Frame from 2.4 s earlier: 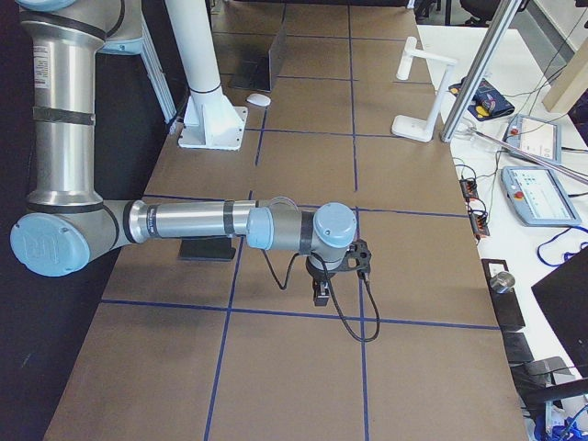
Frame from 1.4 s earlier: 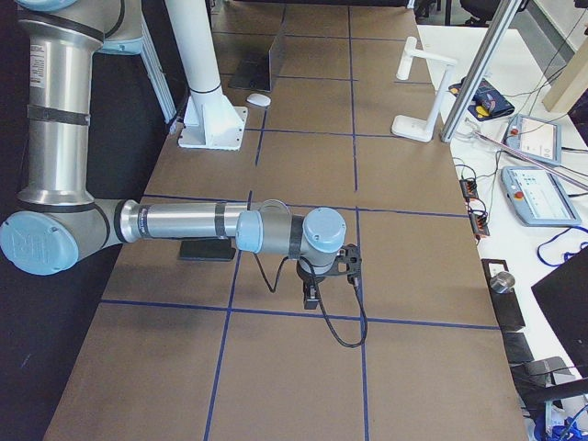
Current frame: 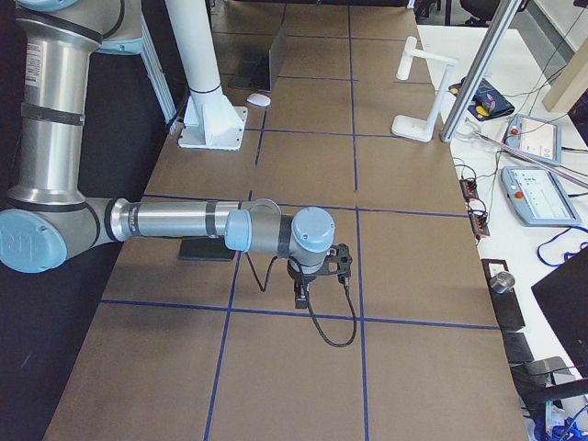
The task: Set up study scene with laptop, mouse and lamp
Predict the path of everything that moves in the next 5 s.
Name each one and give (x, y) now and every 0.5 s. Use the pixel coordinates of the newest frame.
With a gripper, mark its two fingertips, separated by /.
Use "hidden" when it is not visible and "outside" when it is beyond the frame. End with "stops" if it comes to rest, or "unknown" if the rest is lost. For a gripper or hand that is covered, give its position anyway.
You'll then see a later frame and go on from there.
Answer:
grey laptop: (262, 66) (262, 66) (262, 66) (262, 66) (262, 66) (262, 66) (262, 66) (261, 63) (280, 62) (301, 64) (321, 79)
robot's left gripper: outside/(317, 5) (303, 5)/(306, 12) (288, 13)/(296, 20) (278, 28)/(290, 35) (271, 29)/(285, 35) (269, 31)/(283, 37) (270, 37)/(282, 42) (276, 40)/(278, 41) (287, 35)/(288, 35) (314, 39)/(315, 40) (334, 54)/(335, 54)
robot's right gripper: (299, 269)/(299, 301) (299, 268)/(299, 300) (299, 267)/(299, 299) (299, 267)/(300, 298) (299, 262)/(300, 294) (296, 260)/(298, 292) (296, 259)/(298, 290) (297, 256)/(299, 288) stops

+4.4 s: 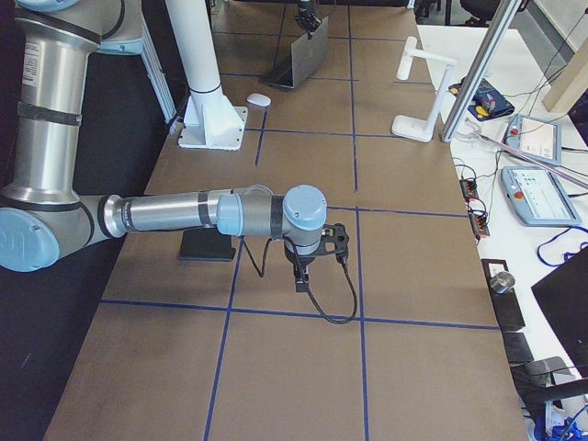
grey laptop: (298, 62) (317, 76) (327, 94) (332, 114) (337, 124) (343, 128) stops
robot's left gripper: (309, 38)/(310, 38) (331, 52)/(332, 52) (350, 70)/(351, 70) (355, 89)/(356, 89) (358, 98)/(360, 98) (364, 101)/(365, 101) (363, 101)/(370, 101) (352, 94)/(374, 93) (336, 78)/(358, 80) (312, 72)/(328, 77) (291, 66)/(301, 74)
robot's right gripper: (298, 254)/(300, 285) (298, 253)/(301, 285) (298, 253)/(301, 285) (298, 253)/(301, 285) (298, 254)/(301, 285) (298, 254)/(300, 286) (298, 254)/(300, 286) (298, 254)/(300, 286) (298, 252)/(301, 284) (297, 245)/(301, 276) (292, 231)/(295, 261)

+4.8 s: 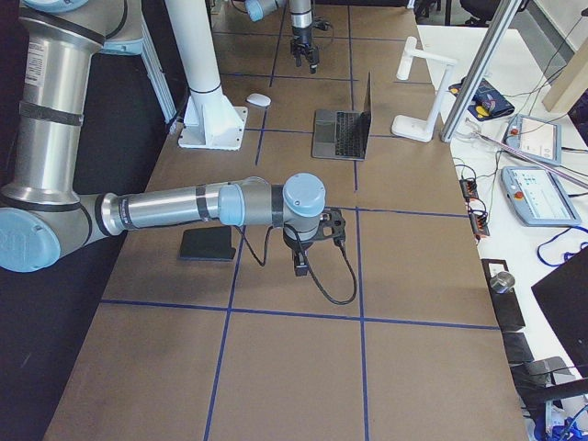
black mouse pad: (207, 244) (207, 244) (207, 244) (207, 244) (207, 244) (207, 244) (207, 244) (207, 244) (207, 244) (209, 242) (221, 227)
robot's left gripper: (300, 67)/(313, 74) (285, 67)/(292, 76) (277, 63)/(280, 74) (267, 64)/(265, 75) (266, 65)/(263, 75) (266, 65)/(263, 76) (266, 65)/(263, 75) (266, 64)/(263, 74) stops
robot's right gripper: (295, 239)/(299, 269) (288, 223)/(288, 252) (277, 212)/(270, 238) (261, 218)/(257, 242) (243, 229)/(237, 254) (232, 234)/(224, 257) (228, 242)/(220, 262) (227, 243)/(220, 263) (226, 247)/(220, 260) (223, 254)/(222, 254) (229, 239)/(229, 240)

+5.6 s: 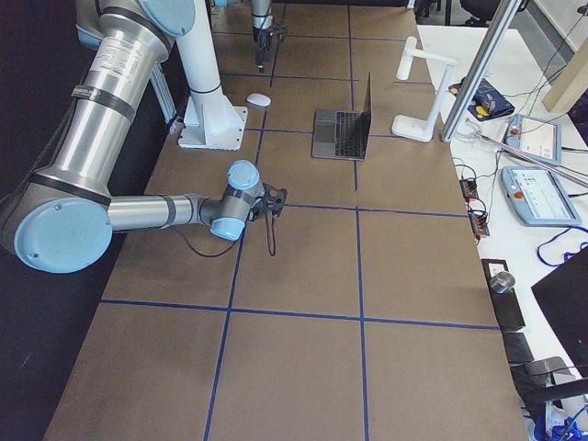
white computer mouse: (259, 99) (259, 99) (259, 99) (259, 99) (259, 99) (259, 99) (259, 99) (259, 99) (260, 100) (262, 101) (273, 103)
black mouse pad: (235, 209) (274, 192) (308, 180) (329, 175) (345, 172) stops
robot's left gripper: (267, 62)/(262, 72) (268, 66)/(260, 76) (269, 68)/(259, 78) (269, 68)/(259, 78) (267, 73)/(257, 83) (267, 86)/(256, 96) (264, 90)/(254, 99) (262, 92)/(251, 101) (262, 93)/(250, 102) (261, 96)/(253, 103) (270, 96)/(263, 103)
robot's right gripper: (261, 210)/(261, 211) (293, 196)/(293, 196) (330, 185)/(330, 185) (354, 177)/(354, 177) (360, 171)/(356, 178) (367, 159)/(356, 179) (364, 158)/(353, 179) stops

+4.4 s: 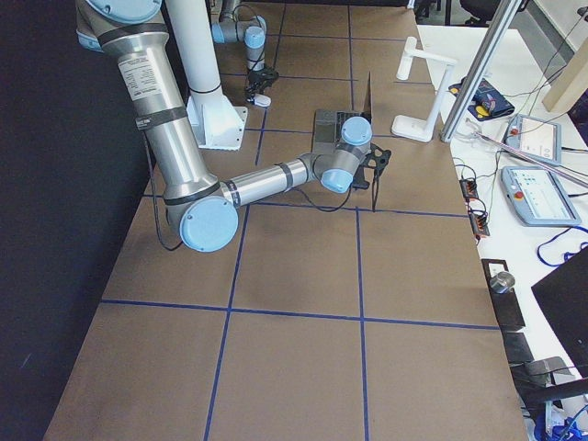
white computer mouse: (260, 100) (271, 102) (282, 105) (297, 118) (315, 137) (329, 154) (335, 162) (340, 169) stops
robot's left gripper: (261, 96)/(253, 103) (268, 96)/(260, 103) (281, 99)/(274, 105) (297, 114)/(290, 121) (317, 136)/(312, 145) (328, 154)/(324, 163) (332, 164)/(329, 173) (337, 166)/(334, 175) (341, 166)/(339, 175) stops
robot's right gripper: (362, 158)/(351, 179) (361, 156)/(350, 178) (368, 166)/(356, 189) (369, 180)/(358, 205) (368, 183)/(357, 208) stops

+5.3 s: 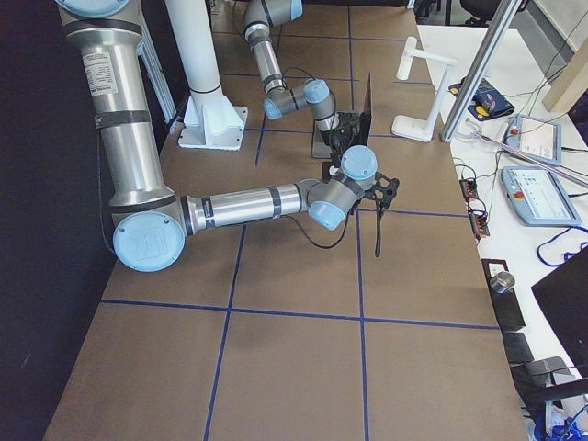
robot's left gripper: (345, 161)/(343, 174) (346, 151)/(343, 163) (343, 125)/(340, 135) (343, 86)/(340, 95) (355, 53)/(350, 62) (361, 26)/(353, 35) (352, 6)/(345, 16) outside outside outside outside
robot's right gripper: (365, 183)/(354, 207) (367, 182)/(356, 207) (366, 194)/(356, 221) (353, 222)/(347, 251) (339, 258)/(341, 288) (328, 259)/(330, 291) (323, 263)/(324, 295) (322, 265)/(323, 297) (319, 269)/(319, 301) (316, 265)/(317, 296) (315, 262)/(317, 292)

